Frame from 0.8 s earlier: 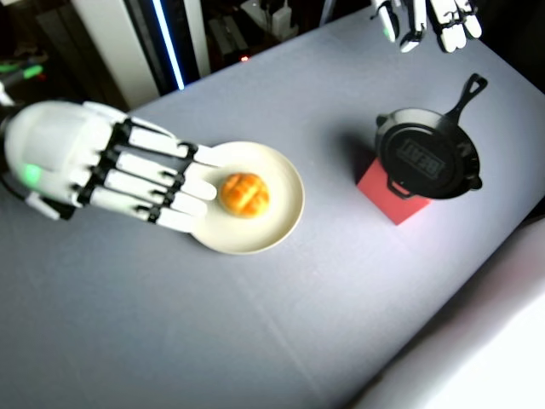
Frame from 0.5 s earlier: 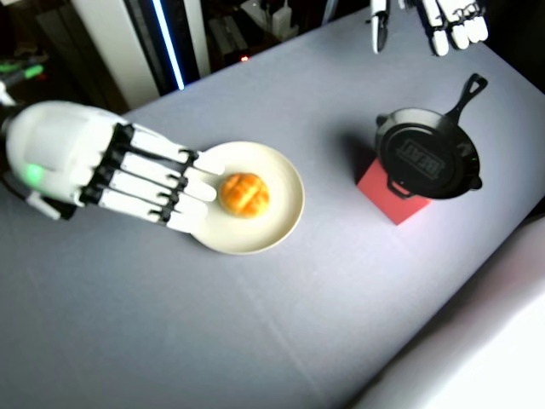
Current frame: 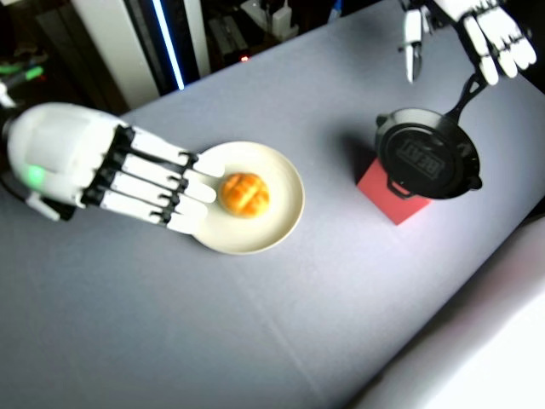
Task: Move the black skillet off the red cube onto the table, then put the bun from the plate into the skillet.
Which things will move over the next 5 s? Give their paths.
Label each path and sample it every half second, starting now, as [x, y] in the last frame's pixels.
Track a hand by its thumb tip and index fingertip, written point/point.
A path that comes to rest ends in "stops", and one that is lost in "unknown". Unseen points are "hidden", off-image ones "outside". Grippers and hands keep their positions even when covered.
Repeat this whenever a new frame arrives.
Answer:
black skillet: [430, 148] [430, 149] [430, 149] [414, 129] [394, 109] [369, 110] [345, 110] [325, 112] [326, 118] stops
left robot hand: [177, 153]/[223, 170] [177, 153]/[223, 174] [176, 153]/[223, 177] [177, 153]/[224, 178] [178, 152]/[224, 178] [178, 152]/[224, 178] [179, 152]/[225, 178] [179, 152]/[225, 178] [187, 155]/[231, 180] [221, 168]/[259, 186] [230, 179]/[263, 189]
right robot hand: [412, 81]/[492, 83] [423, 93]/[474, 96] [435, 104]/[455, 110] [430, 89]/[444, 97] [419, 72]/[433, 83] [398, 75]/[414, 89] [378, 77]/[395, 94] [360, 79]/[383, 100] [353, 72]/[398, 91] [352, 45]/[408, 39] [355, 47]/[410, 39]

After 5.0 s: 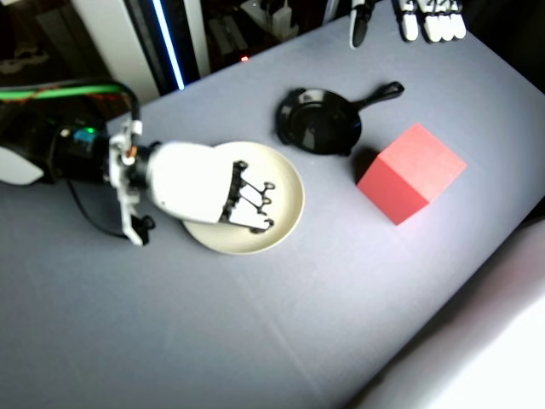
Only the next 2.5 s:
golden bun: hidden hidden [307, 91] [320, 92] hidden hidden
left robot hand: [230, 179]/[263, 189] [253, 158]/[279, 166] [290, 93]/[324, 92] [313, 81]/[348, 78] [315, 86]/[352, 81] [313, 92]/[353, 85]
right robot hand: [355, 47]/[410, 39] [354, 44]/[413, 38] [379, 22]/[448, 26] [408, 16]/[483, 18] [411, 14]/[486, 15] [408, 11]/[482, 13]

